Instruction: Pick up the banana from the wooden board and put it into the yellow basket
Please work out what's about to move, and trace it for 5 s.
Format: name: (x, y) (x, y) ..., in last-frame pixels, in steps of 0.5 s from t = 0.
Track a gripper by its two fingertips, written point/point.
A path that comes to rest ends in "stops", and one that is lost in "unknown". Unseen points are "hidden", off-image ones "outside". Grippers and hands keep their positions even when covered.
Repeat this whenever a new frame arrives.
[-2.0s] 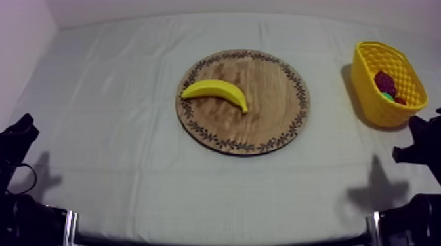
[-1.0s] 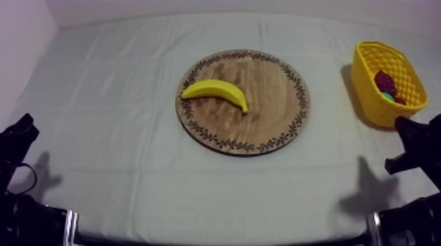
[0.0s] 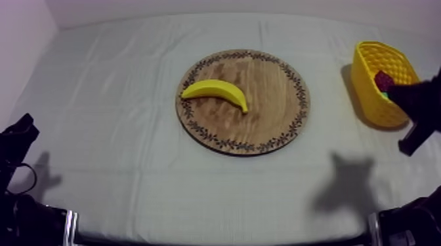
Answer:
yellow banana: (216, 91) (216, 91) (216, 91) (216, 91) (216, 91) (216, 91) (216, 91) (216, 91) (219, 82) (221, 74) (229, 54)
robot's right gripper: (382, 94)/(382, 94) (358, 34)/(358, 34) (285, 26)/(285, 25) (230, 42)/(231, 39) (222, 60)/(237, 24) (215, 80)/(231, 39) (208, 106)/(222, 69) (202, 109)/(215, 78) (208, 107)/(214, 91) (210, 97)/(216, 84) (217, 62)/(224, 48)

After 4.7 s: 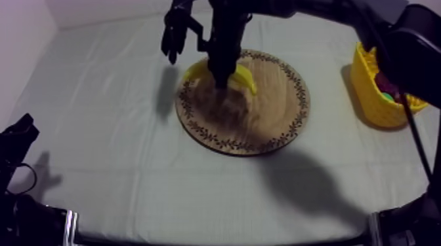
yellow banana: (223, 71) (233, 44) (243, 16) (299, 13) (360, 14) (400, 36) (400, 52) (390, 70) (388, 76) stops
robot's right gripper: (213, 84)/(218, 71) (221, 46)/(228, 31) (231, 36)/(239, 19) (282, 24)/(293, 12) (342, 30)/(354, 23) (380, 44)/(393, 40) (378, 61)/(391, 58) (366, 78)/(384, 76) (358, 78)/(391, 77) (376, 65)/(406, 64) (405, 72)/(419, 71)

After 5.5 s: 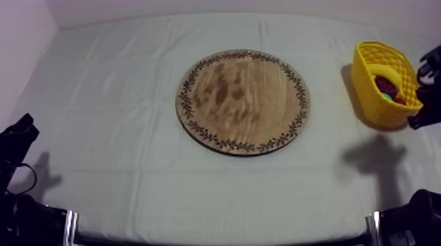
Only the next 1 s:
robot's right gripper: (414, 95)/(415, 95) (403, 120)/(403, 120) (398, 122)/(398, 122)

